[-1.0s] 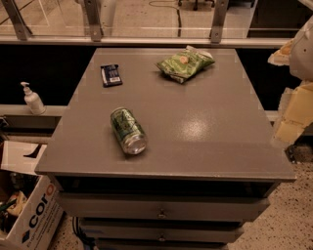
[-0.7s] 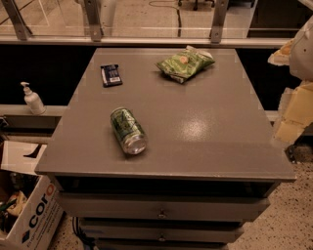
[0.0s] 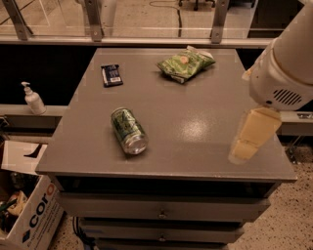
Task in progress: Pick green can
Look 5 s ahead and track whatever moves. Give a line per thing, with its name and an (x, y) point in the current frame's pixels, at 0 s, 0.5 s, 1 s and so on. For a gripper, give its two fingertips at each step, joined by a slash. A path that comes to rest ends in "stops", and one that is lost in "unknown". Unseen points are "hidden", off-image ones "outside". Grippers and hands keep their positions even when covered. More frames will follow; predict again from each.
robot gripper: (236, 161)/(244, 77) (194, 162)/(206, 81) (153, 163)/(169, 84) (127, 162)/(145, 87) (109, 164)/(128, 91) (100, 166)/(120, 94) (102, 163)/(122, 93) (111, 158)/(130, 91) (133, 148)/(148, 88) (131, 156)/(147, 97) (126, 162)/(143, 104)

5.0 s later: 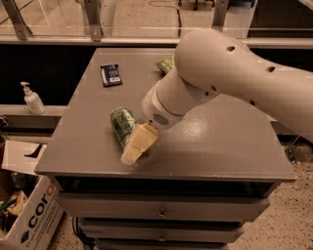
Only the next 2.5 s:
green can: (129, 131) (125, 131) (121, 132) (119, 131) (120, 129) (126, 121)
robot gripper: (126, 162)/(143, 104) (120, 157)/(136, 111) (114, 153)/(128, 117) (111, 149)/(124, 121) (116, 145)/(128, 118) (123, 136)/(134, 110)

